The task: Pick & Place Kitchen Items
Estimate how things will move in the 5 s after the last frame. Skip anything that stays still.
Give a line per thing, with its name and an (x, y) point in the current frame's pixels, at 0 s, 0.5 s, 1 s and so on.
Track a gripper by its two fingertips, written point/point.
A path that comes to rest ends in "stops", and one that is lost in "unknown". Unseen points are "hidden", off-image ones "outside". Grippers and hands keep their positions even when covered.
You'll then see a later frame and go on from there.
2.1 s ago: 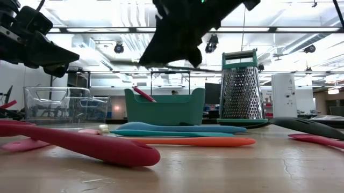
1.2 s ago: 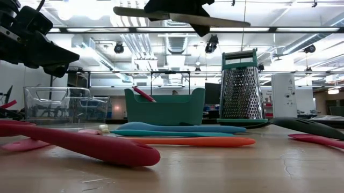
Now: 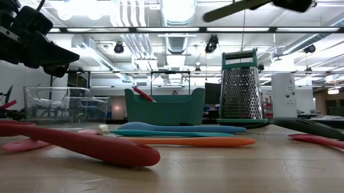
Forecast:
robot's right gripper: outside/(252, 6) outside outside outside outside outside outside outside outside (216, 9)/(221, 15) (140, 16)/(153, 30)

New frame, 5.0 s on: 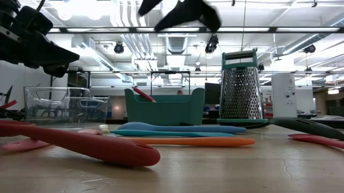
wooden-handled knife: (113, 133) (113, 133) (113, 133) (113, 133) (116, 133) (125, 127) (117, 105) (156, 76) (194, 51) (236, 28) (276, 1)
light pink silicone spatula: (52, 139) (52, 139) (52, 139) (51, 139) (49, 140) (45, 141) stops
robot's right gripper: (140, 16)/(153, 30) (95, 60)/(121, 75) (86, 106)/(111, 112) (93, 130)/(115, 132) (102, 139)/(113, 139) (108, 134)/(113, 133) (120, 106)/(124, 106) (134, 79)/(137, 80) (165, 58)/(168, 59) (210, 45)/(212, 46) outside

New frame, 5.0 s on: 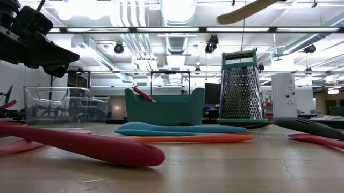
wooden-handled knife: (271, 1) (336, 3) hidden hidden hidden hidden hidden hidden hidden hidden hidden
robot's right gripper: outside outside outside outside outside outside outside (237, 4)/(244, 9) (215, 32)/(220, 33) (202, 43)/(206, 43) (202, 44)/(206, 46)

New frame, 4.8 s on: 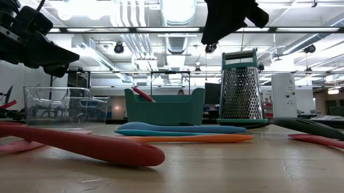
black slotted spoon: (270, 125) (270, 125) (270, 125) (270, 125) (270, 125) (270, 125) (270, 125) (269, 126) (264, 126) (261, 125) (261, 125)
robot's right gripper: (203, 45)/(206, 45) (201, 44)/(207, 46) (201, 44)/(207, 46) (202, 52)/(207, 53) (204, 62)/(211, 63) (228, 97)/(235, 96) (254, 120)/(258, 118) (256, 130)/(262, 127) (240, 118)/(246, 118) (251, 128)/(256, 126) (258, 138)/(264, 135)

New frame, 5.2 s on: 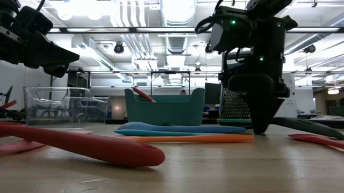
black slotted spoon: (261, 125) (253, 121) (244, 111) (216, 82) (173, 46) (166, 58) (160, 93) (160, 101) stops
robot's right gripper: (258, 137)/(261, 136) (247, 129)/(250, 128) (245, 122)/(247, 121) (212, 88)/(215, 89) (172, 47)/(174, 48) (167, 62)/(169, 62) (170, 101)/(172, 100) (169, 99)/(175, 97) (152, 78)/(161, 78) (111, 52)/(125, 58) (62, 73)/(87, 79)

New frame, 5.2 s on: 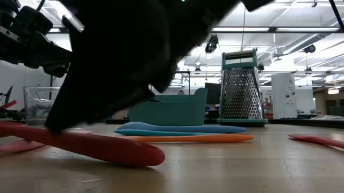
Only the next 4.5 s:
dark red silicone spatula: (71, 142) (71, 142) (76, 121) (120, 48) (146, 15) (158, 42) (163, 62) (165, 81) (163, 97) (163, 102)
robot's right gripper: (49, 119)/(84, 116) (55, 159)/(83, 149) (86, 128)/(94, 126) (148, 52)/(151, 51) (162, 18)/(165, 18) (166, 46)/(169, 45) (172, 62)/(174, 62) (174, 80)/(176, 80) (174, 101)/(176, 100) (166, 90)/(172, 89)

